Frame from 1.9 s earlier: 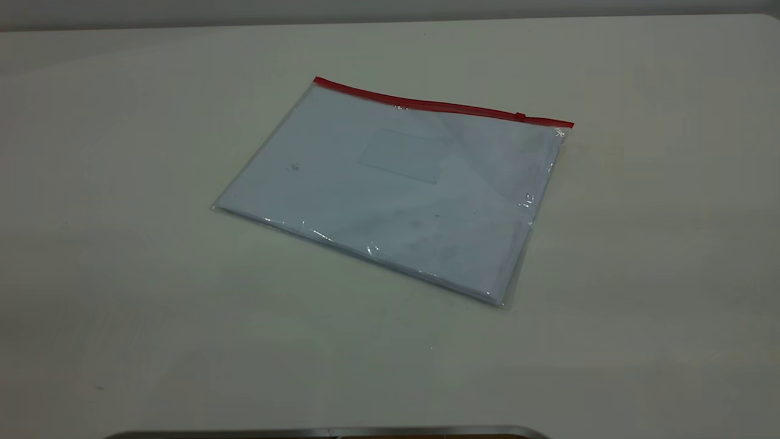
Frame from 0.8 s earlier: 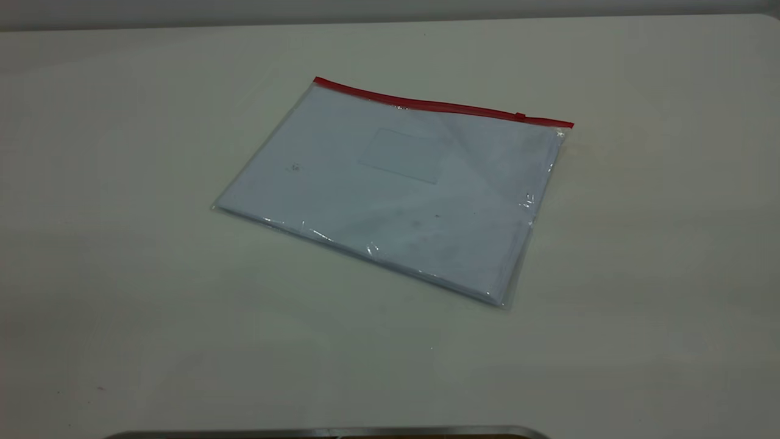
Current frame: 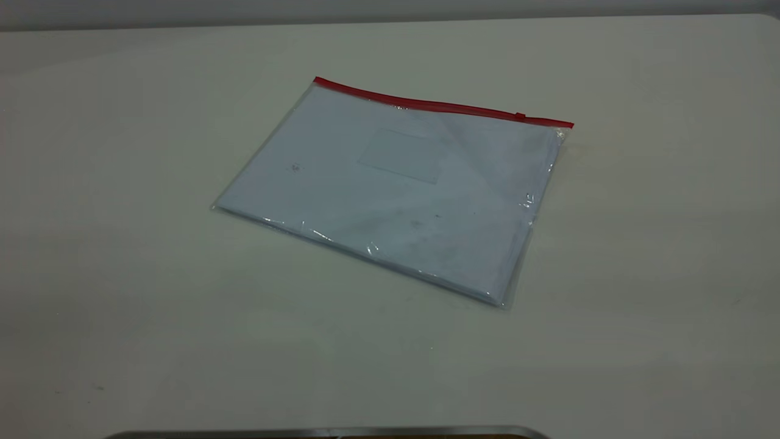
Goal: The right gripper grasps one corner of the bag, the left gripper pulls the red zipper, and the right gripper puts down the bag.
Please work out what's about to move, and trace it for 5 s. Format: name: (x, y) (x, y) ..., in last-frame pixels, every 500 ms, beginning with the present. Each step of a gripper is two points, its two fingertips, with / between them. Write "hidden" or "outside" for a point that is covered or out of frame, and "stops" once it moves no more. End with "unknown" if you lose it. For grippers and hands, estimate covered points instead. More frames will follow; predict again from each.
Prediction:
clear plastic document bag with red zipper: (403, 183) (403, 183) (403, 183) (403, 183) (403, 183) (403, 183) (403, 183) (403, 182) (402, 180) (385, 178) (322, 198)
robot's left gripper: outside outside outside outside outside outside outside outside outside outside (267, 23)/(284, 44)
robot's right gripper: outside outside outside outside (597, 87)/(628, 98) (547, 125)/(571, 132) (547, 147)/(571, 151) (535, 148)/(557, 152) (521, 142)/(535, 147) (506, 125)/(506, 125) (427, 128)/(427, 127)

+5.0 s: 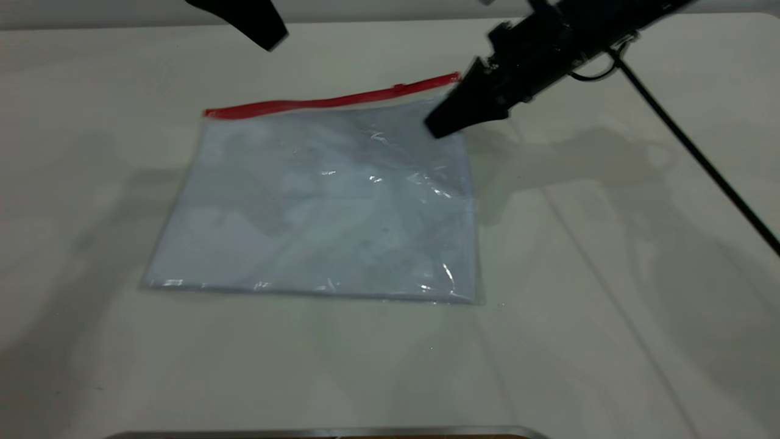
clear plastic document bag with red zipper: (327, 196) (275, 218) (275, 220) (275, 221) (276, 222) (276, 225) (284, 222) (346, 196) (388, 174) (391, 193) (391, 195)
robot's left gripper: (261, 20)/(279, 40) (296, 54)/(304, 83) (327, 66)/(336, 95) (340, 76)/(348, 99) (344, 82)/(348, 92) (346, 102)/(349, 109) (346, 101)/(347, 103) (337, 96)/(338, 98) (246, 109)/(247, 111) (221, 112)/(223, 117) (197, 55)/(220, 67)
robot's right gripper: (432, 127)/(433, 126) (373, 121)/(372, 119) (372, 118)/(371, 117) (373, 119)/(373, 118) (373, 121)/(373, 119) (374, 124)/(374, 123) (379, 116)/(379, 115) (454, 73)/(454, 73) (490, 53)/(491, 52) (495, 48)/(504, 43) outside

